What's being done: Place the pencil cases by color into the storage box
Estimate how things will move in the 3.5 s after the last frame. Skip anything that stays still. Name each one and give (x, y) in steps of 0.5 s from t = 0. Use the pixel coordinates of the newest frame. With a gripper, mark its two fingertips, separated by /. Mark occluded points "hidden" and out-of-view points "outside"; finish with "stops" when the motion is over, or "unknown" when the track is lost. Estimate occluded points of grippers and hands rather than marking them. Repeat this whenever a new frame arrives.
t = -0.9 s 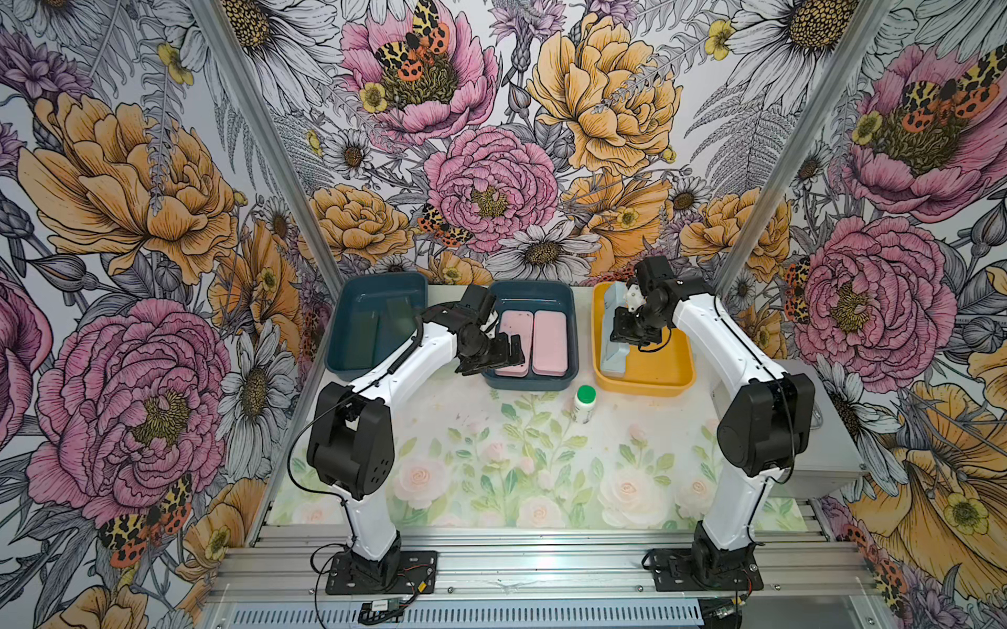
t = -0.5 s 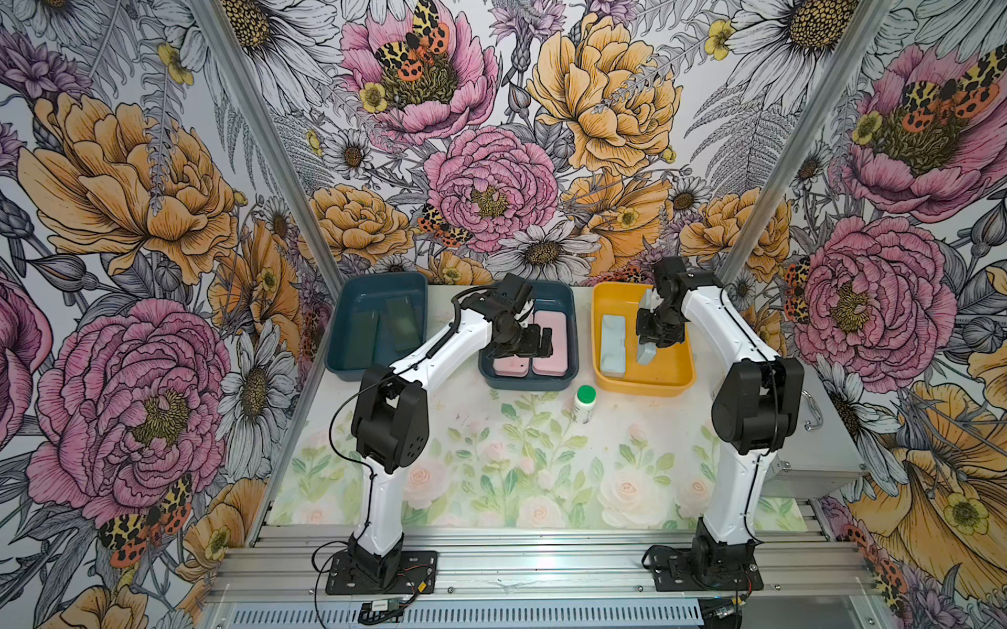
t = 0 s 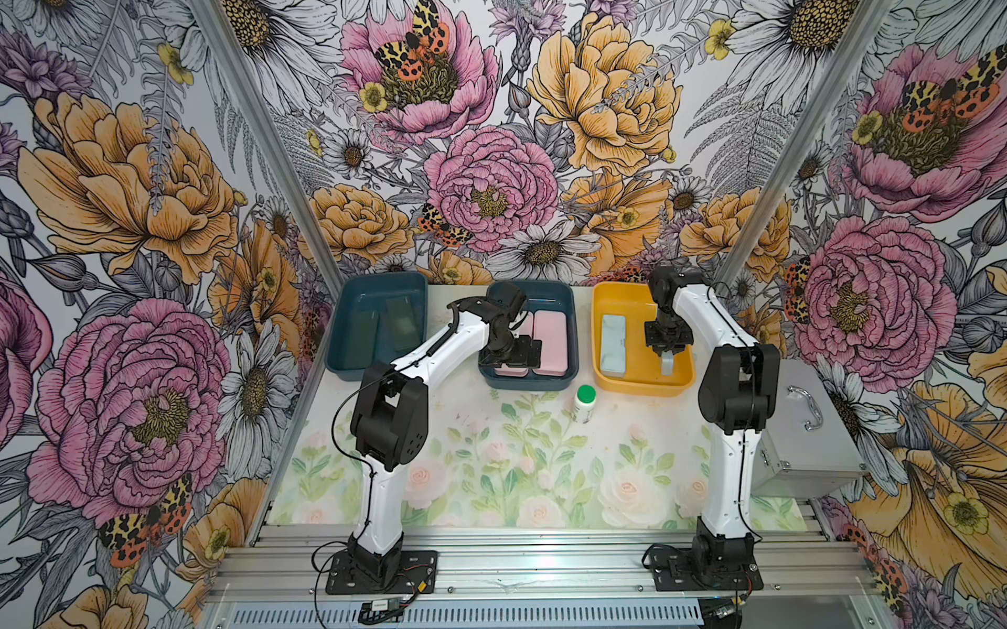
left gripper: (541, 341)/(540, 366) (529, 346)/(526, 376) (495, 322)/(496, 351) (461, 299)/(467, 326) (435, 332)/(442, 356) (408, 365)/(417, 387) (419, 365)/(425, 390) (424, 369)/(428, 394)
right gripper: (645, 322)/(647, 346) (639, 333)/(644, 357) (633, 319)/(633, 344) (626, 305)/(623, 332) (639, 340)/(635, 367) (652, 375)/(647, 402) (644, 372)/(644, 400) (648, 367)/(646, 396)

